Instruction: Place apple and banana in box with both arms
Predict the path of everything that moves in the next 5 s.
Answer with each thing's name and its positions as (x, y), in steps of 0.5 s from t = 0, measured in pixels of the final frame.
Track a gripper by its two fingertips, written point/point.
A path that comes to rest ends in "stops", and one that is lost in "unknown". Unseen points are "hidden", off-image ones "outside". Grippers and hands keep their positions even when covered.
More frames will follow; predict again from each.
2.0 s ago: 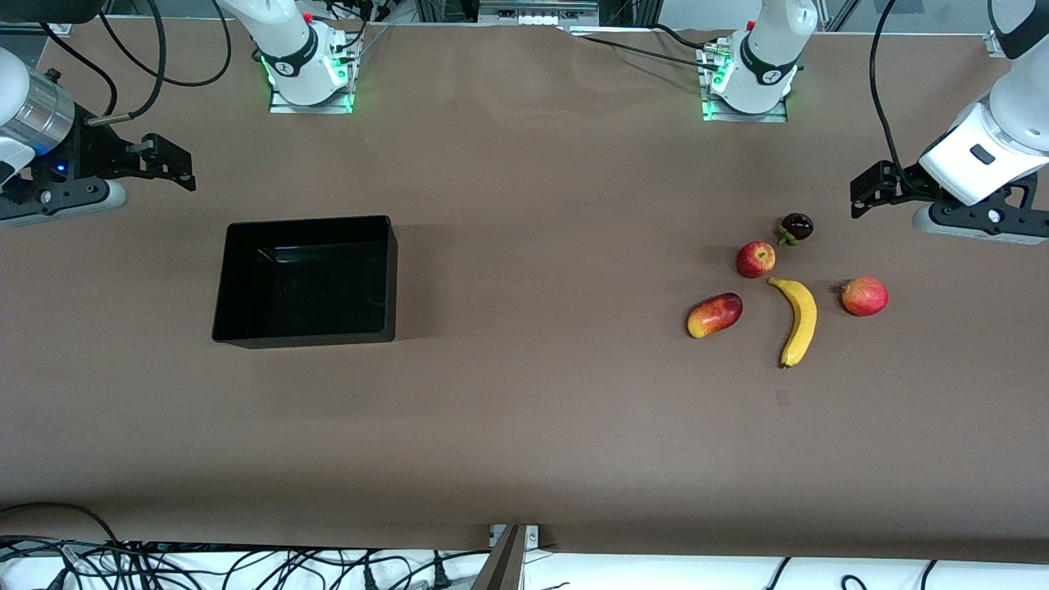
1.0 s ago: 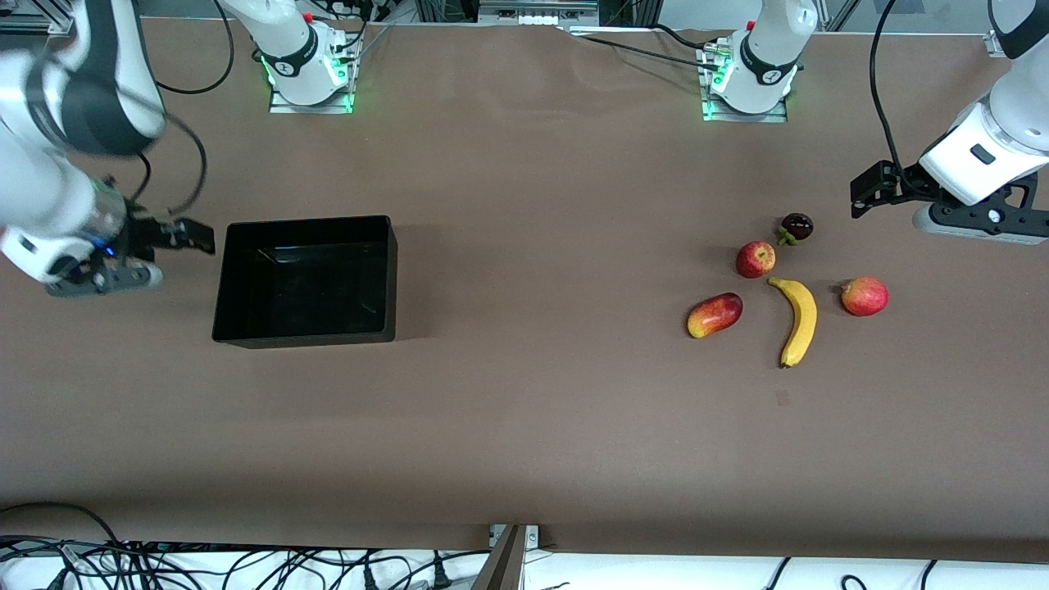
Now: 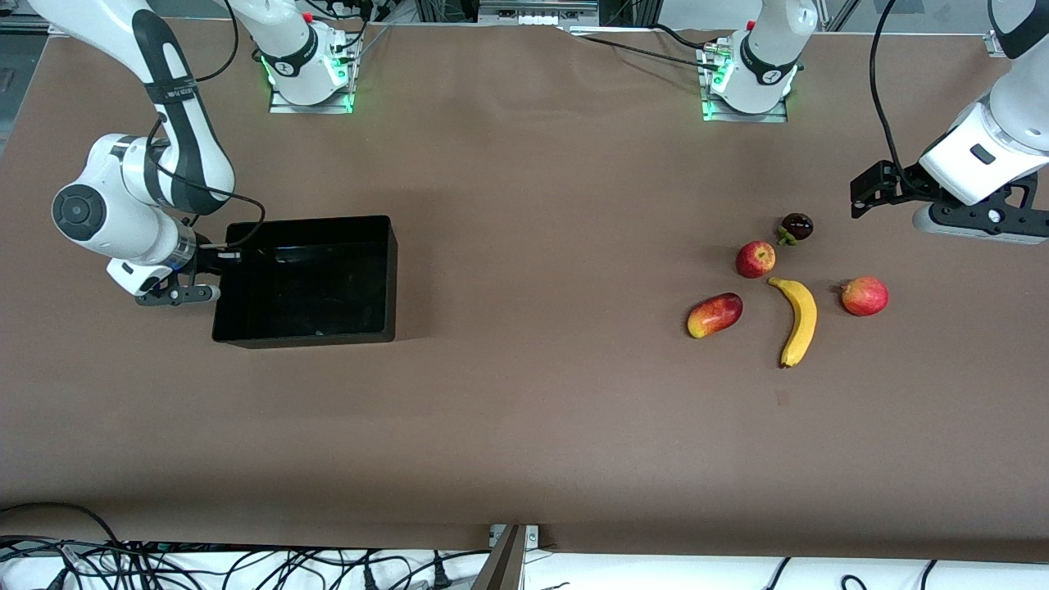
black box: (305, 282) (316, 284) (381, 284) (520, 271) (586, 271) (600, 274) stops
red apple: (756, 259) (756, 259) (756, 259) (756, 259) (756, 259) (756, 259) (756, 259) (756, 259) (756, 259) (754, 253) (732, 246)
robot's left gripper: (855, 213)/(922, 221) (855, 213)/(922, 221) (855, 213)/(922, 221) (855, 213)/(922, 221) (839, 205)/(902, 213) (804, 225)/(857, 232) (759, 265)/(803, 271) (741, 261)/(782, 267) (738, 259)/(780, 265) (744, 251)/(772, 255) (721, 246)/(753, 250)
robot's right gripper: (218, 270)/(241, 268) (233, 272)/(235, 272) (285, 285)/(287, 285) (440, 252)/(443, 252) (508, 254)/(510, 253) (516, 259)/(519, 259) (458, 283)/(489, 285) (281, 261)/(338, 260) (198, 227)/(254, 225) (175, 220)/(233, 217) (161, 212)/(222, 209)

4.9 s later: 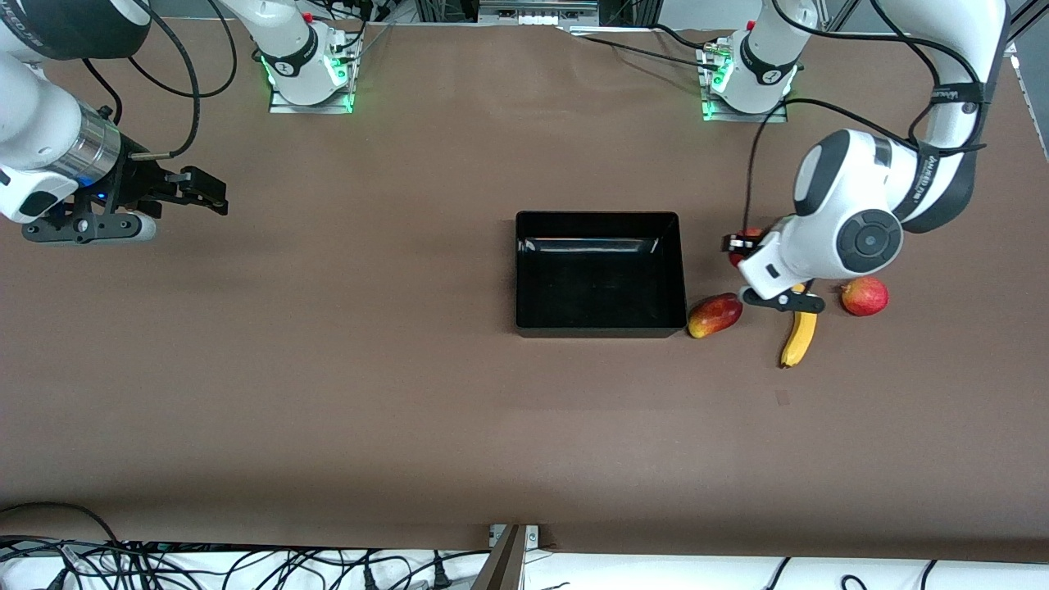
red apple: (744, 247) (656, 240) (631, 251) (629, 251) (627, 252) (624, 252) (624, 252) (624, 252) (624, 252) (624, 252) hidden
yellow banana: (798, 320) (798, 320) (798, 320) (798, 320) (798, 320) (798, 320) (798, 320) (797, 319) (741, 295) (684, 271) (631, 263)
robot's left gripper: (733, 248)/(765, 252) (638, 245)/(670, 244) (613, 254)/(642, 254) (607, 254)/(650, 251) (720, 273)/(772, 268) (804, 315)/(854, 323) (797, 328)/(842, 340) (791, 326)/(817, 334) (796, 319)/(812, 324) (726, 287)/(743, 292) (592, 278)/(609, 280)

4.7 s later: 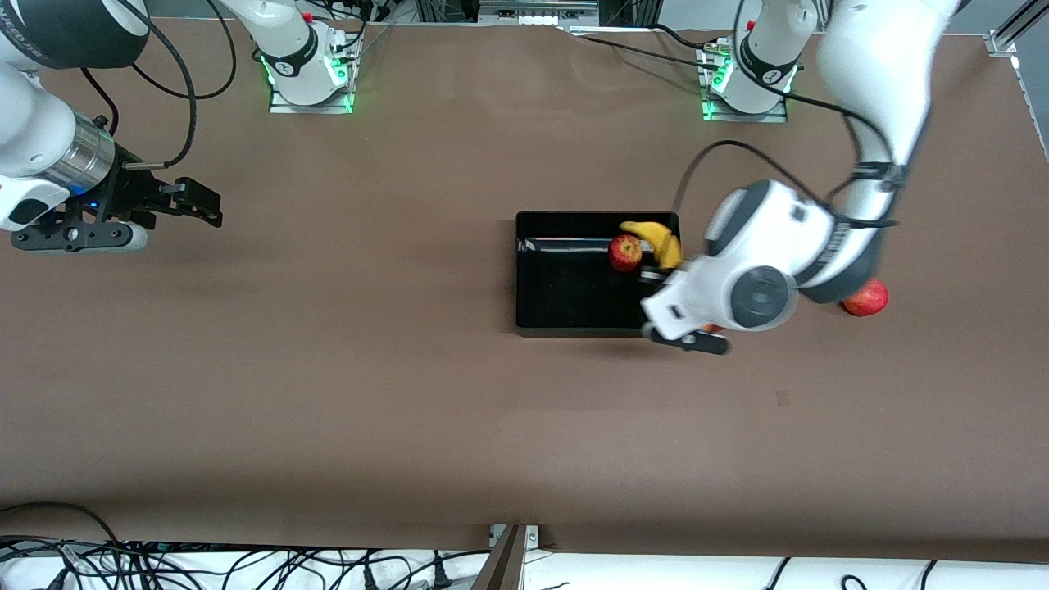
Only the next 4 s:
yellow banana: (659, 261) (608, 266) (562, 270) stops
robot's left gripper: (658, 276)/(676, 280) (566, 271)/(582, 272) (560, 273)/(582, 274) (610, 292)/(658, 289) (741, 270)/(800, 269) (858, 223)/(927, 225) (868, 200)/(933, 200) (865, 196)/(930, 196) unknown

